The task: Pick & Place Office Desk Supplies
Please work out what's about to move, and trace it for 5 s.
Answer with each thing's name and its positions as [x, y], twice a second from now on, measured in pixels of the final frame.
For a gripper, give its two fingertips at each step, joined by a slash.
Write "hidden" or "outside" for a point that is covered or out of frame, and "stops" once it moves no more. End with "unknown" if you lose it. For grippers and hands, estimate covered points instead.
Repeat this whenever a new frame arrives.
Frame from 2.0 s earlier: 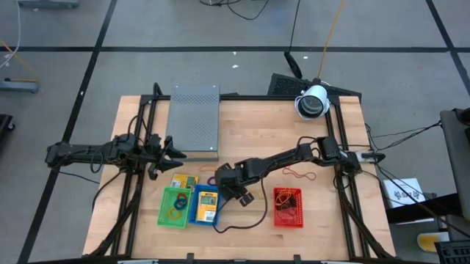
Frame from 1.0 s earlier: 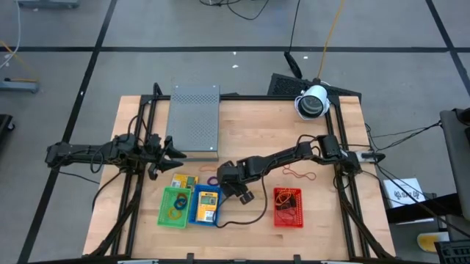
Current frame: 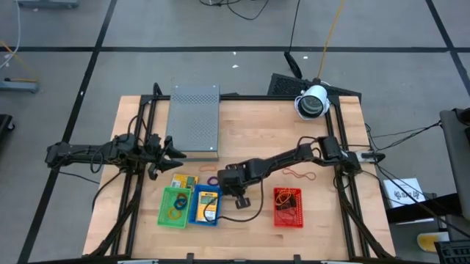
orange hair tie: hidden hidden [222, 194] [189, 210] [175, 210] [174, 205] [177, 202] stops
robot's right gripper: [231, 193]/[231, 193] [235, 196]/[235, 195] [227, 193]/[227, 193] [193, 215]/[193, 215] [176, 209]/[176, 208] [180, 205]/[180, 205] [180, 201]/[180, 201] [182, 203]/[180, 198] [181, 209]/[180, 203] [192, 203]/[191, 197] [213, 186]/[214, 181]

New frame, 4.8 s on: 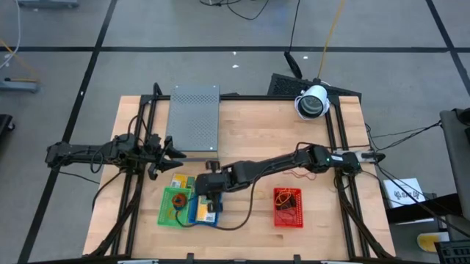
robot's right gripper: [203, 192]/[203, 186] [227, 178]/[227, 172] [249, 167]/[249, 161] [281, 167]/[282, 161] [281, 163]/[281, 151] [278, 166]/[276, 154] [279, 166]/[277, 155] [278, 165]/[276, 154] [280, 166]/[278, 155] [279, 169]/[277, 158] [278, 168]/[277, 160]

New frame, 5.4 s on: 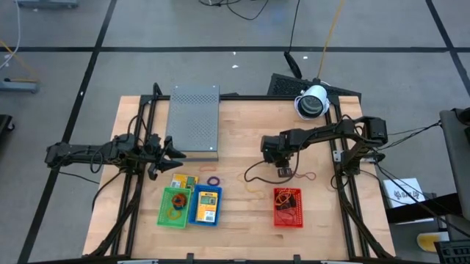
red rubber band: hidden hidden hidden [275, 168] [280, 191] [284, 205] stops
robot's right gripper: [276, 166]/[276, 162] [275, 165]/[275, 165] [273, 167]/[273, 167] [273, 168]/[273, 168] [285, 207]/[285, 207] [288, 217]/[288, 217] [292, 214]/[291, 212] [292, 214]/[289, 208] [286, 196]/[284, 190] [295, 178]/[294, 171] [297, 171]/[298, 164]

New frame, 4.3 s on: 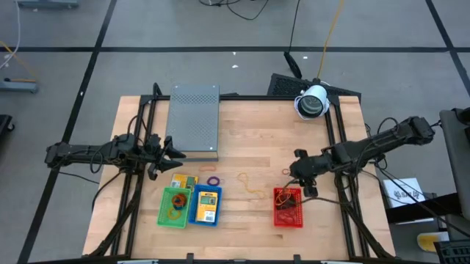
robot's right gripper: [290, 183]/[289, 176] [297, 170]/[298, 164] [296, 176]/[297, 169] [297, 179]/[298, 173] [296, 180]/[298, 174] [298, 179]/[300, 172] [298, 178]/[300, 172] [301, 179]/[302, 173] [300, 177]/[301, 172] [300, 176]/[300, 175] [295, 172]/[295, 172]

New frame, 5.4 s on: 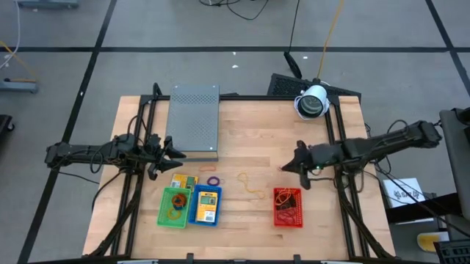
long red rubber band: [285, 169] [295, 191] [293, 197] [291, 204] [289, 210] stops
robot's right gripper: [282, 169]/[282, 169] [295, 192]/[295, 192] [297, 211]/[297, 211] [293, 213]/[293, 213] [291, 211]/[289, 209] [285, 207]/[283, 202] [264, 191]/[264, 186] [247, 195]/[247, 190] [239, 195]/[241, 192] [244, 190]/[246, 187] [247, 185]/[249, 182]

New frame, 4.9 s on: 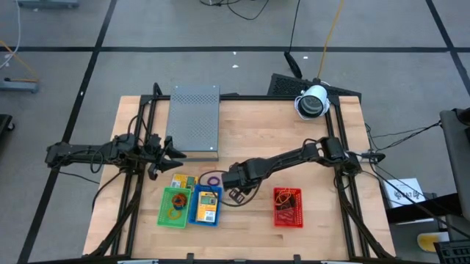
robot's right gripper: [247, 185]/[249, 182] [249, 191]/[251, 187] [253, 194]/[253, 190] [252, 194]/[252, 190] [254, 191]/[255, 187] [253, 190]/[254, 187] [252, 191]/[253, 187] [253, 192]/[254, 188] [253, 195]/[254, 191] stops

